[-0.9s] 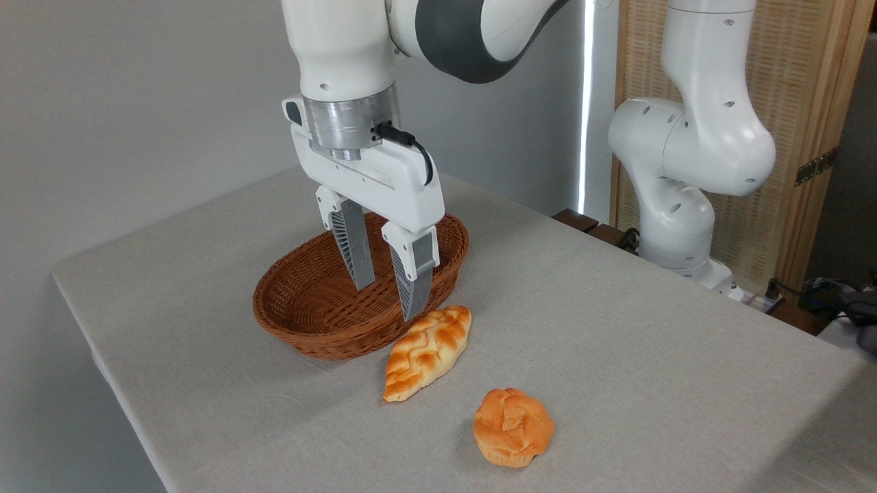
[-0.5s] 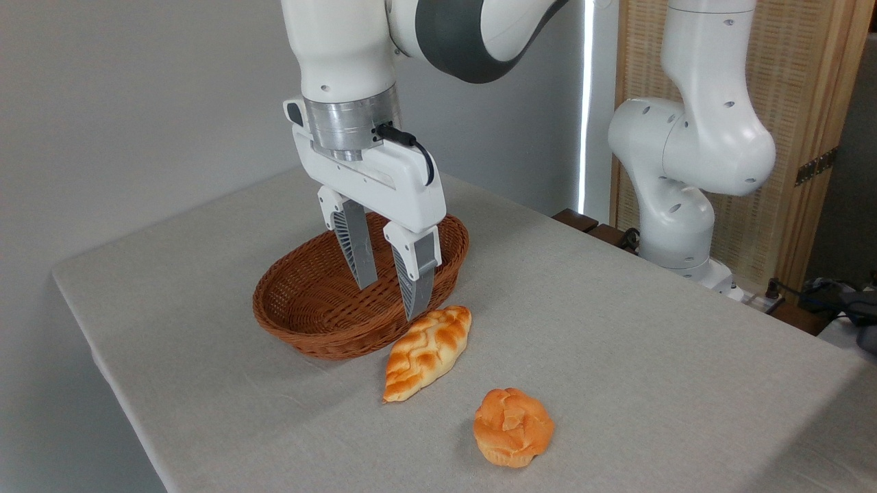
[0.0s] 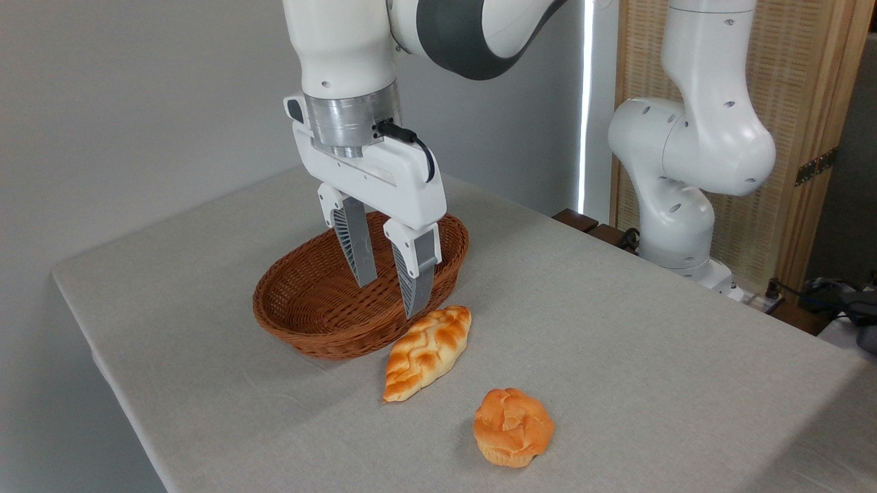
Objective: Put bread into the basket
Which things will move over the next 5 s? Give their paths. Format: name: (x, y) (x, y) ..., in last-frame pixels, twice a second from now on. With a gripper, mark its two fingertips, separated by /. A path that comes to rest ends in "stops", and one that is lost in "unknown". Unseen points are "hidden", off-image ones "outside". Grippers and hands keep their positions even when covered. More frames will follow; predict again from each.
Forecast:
round orange bread roll: (513, 427) (513, 427) (513, 427) (513, 427) (513, 427) (513, 427) (514, 428) (514, 430) (463, 403) (366, 336) (337, 300)
robot gripper: (366, 283)/(414, 316) (411, 293)/(459, 329) (461, 338)/(513, 379) (490, 376)/(545, 420) (492, 394)/(545, 438) (498, 402)/(547, 446) (503, 408)/(546, 447) (506, 414)/(541, 441) (459, 382)/(489, 409) (363, 314)/(391, 341) (332, 282)/(359, 306)

